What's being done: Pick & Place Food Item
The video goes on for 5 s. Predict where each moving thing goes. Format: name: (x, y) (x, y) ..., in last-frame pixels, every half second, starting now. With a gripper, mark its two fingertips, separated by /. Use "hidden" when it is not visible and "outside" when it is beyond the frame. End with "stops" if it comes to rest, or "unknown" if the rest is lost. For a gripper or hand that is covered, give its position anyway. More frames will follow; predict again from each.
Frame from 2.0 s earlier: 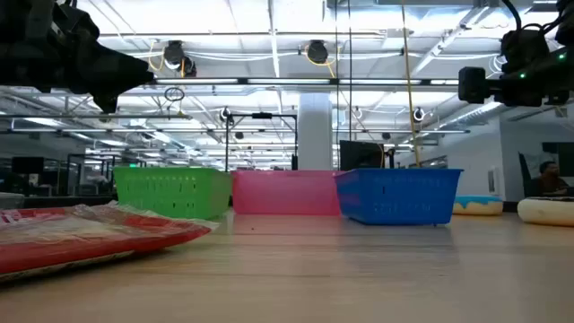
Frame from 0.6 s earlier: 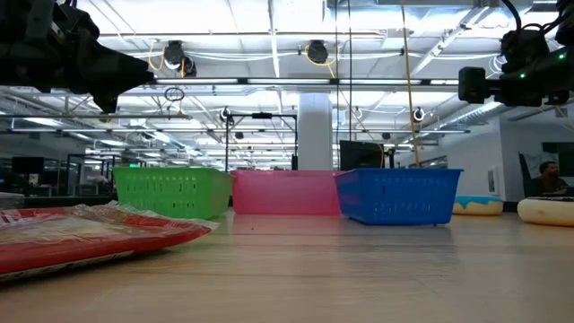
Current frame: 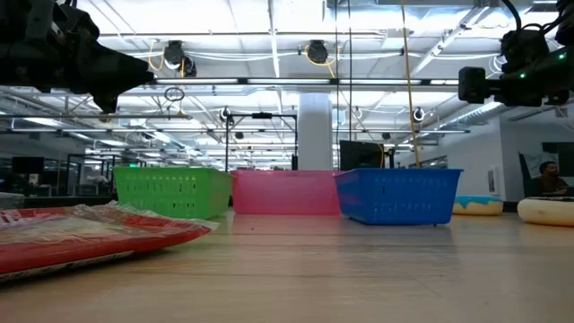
robot's right gripper: (465, 97)/(494, 97) (465, 97)/(494, 97) (465, 97)/(494, 97) (465, 97)/(494, 97) (465, 97)/(494, 97) (465, 97)/(494, 97) (465, 97)/(494, 97) (465, 97)/(494, 97) (436, 105)/(456, 110) (426, 110)/(438, 118) (425, 95)/(437, 107)

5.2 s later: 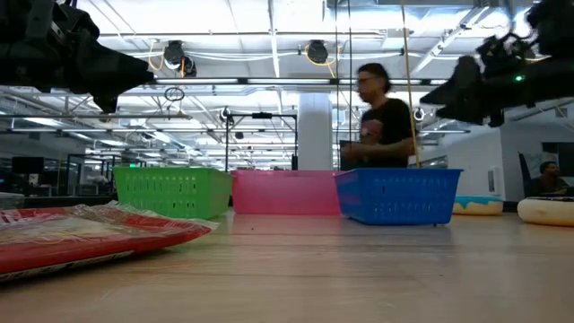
white-iced donut: hidden hidden hidden hidden hidden hidden (384, 127) (366, 139) (361, 164) (363, 167) (362, 171)
robot's right gripper: (423, 95)/(437, 106) (396, 138)/(415, 140) (408, 176)/(427, 174) (420, 190)/(438, 185) (418, 197)/(431, 195) (416, 183)/(419, 183) (383, 112)/(384, 112) (366, 130)/(367, 129) (361, 152)/(361, 150) (365, 157)/(365, 155) (363, 161)/(362, 151)

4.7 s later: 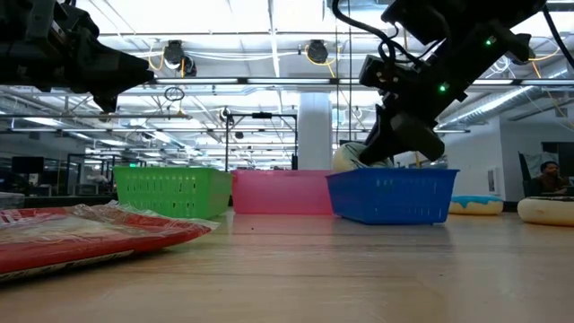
white-iced donut: (363, 169) (361, 172) (362, 175) (362, 179) (360, 183) stops
blue-iced donut: (475, 205) (475, 205) (475, 205) (475, 205) (475, 205) (475, 205) (475, 205) (475, 205) (472, 201) (431, 166) (394, 137)
robot's right gripper: (362, 157)/(362, 154) (364, 163)/(361, 149) (365, 164)/(359, 148) (361, 163)/(357, 148) (358, 147)/(357, 133) (421, 131)/(431, 130) (445, 179)/(458, 175) (459, 198)/(470, 191) (465, 193)/(467, 191) (430, 158)/(430, 157) (383, 98)/(384, 98)

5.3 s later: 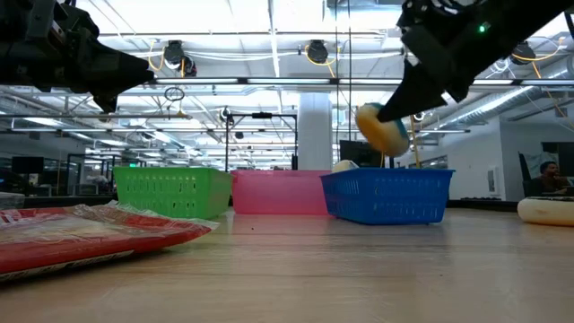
white-iced donut: (360, 183) (360, 183) (359, 183) (357, 183) (356, 183) (356, 183) (349, 184) stops
blue-iced donut: (382, 130) (379, 157) (376, 164) (366, 170) (367, 171) (391, 174) (387, 175) (376, 177) (371, 180) stops
blue plastic basket: (387, 196) (387, 196) (386, 196) (384, 196) (382, 196) (382, 196) (375, 196) stops
robot's right gripper: (383, 116)/(384, 116) (379, 145)/(380, 145) (378, 155)/(382, 153) (360, 154)/(367, 154) (363, 146)/(366, 142) (409, 106)/(400, 107) (404, 161)/(389, 145) (381, 145)/(371, 129) (368, 147)/(364, 133) (367, 116)/(366, 105) (456, 121)/(455, 122)

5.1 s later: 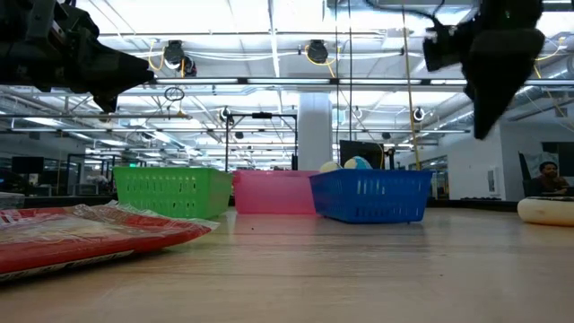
chocolate-iced donut: (553, 211) (553, 211) (553, 211) (554, 211) (490, 186) (425, 161) (374, 144) (371, 160) stops
robot's right gripper: (480, 134)/(479, 135) (528, 183)/(529, 177) (540, 199)/(545, 190) (537, 207)/(542, 202) (456, 146)/(457, 147) (375, 89)/(375, 91) (366, 132)/(367, 133) (366, 140)/(370, 140) (358, 126)/(363, 124) (375, 29)/(375, 34) (407, 43)/(406, 50)

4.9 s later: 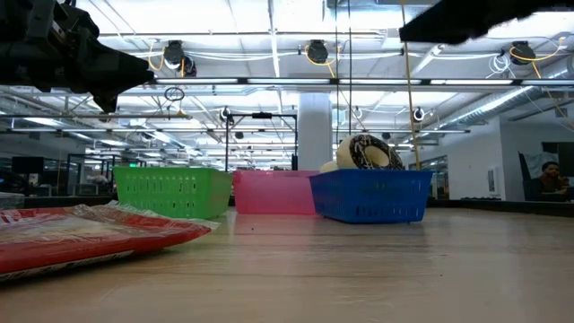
robot's left gripper: (154, 73)/(149, 65) (154, 64)/(149, 55) (154, 61)/(149, 53) (154, 61)/(149, 54) (157, 77)/(154, 69) (161, 111)/(163, 104) (149, 139)/(157, 137) (148, 154)/(158, 153) (160, 148)/(172, 146) (163, 153)/(182, 148) (160, 174)/(180, 172)
robot's right gripper: (403, 30)/(403, 35) (420, 78)/(416, 86) (426, 90)/(425, 93) (425, 93)/(425, 93) (428, 107)/(428, 107) (433, 98)/(433, 98) stops

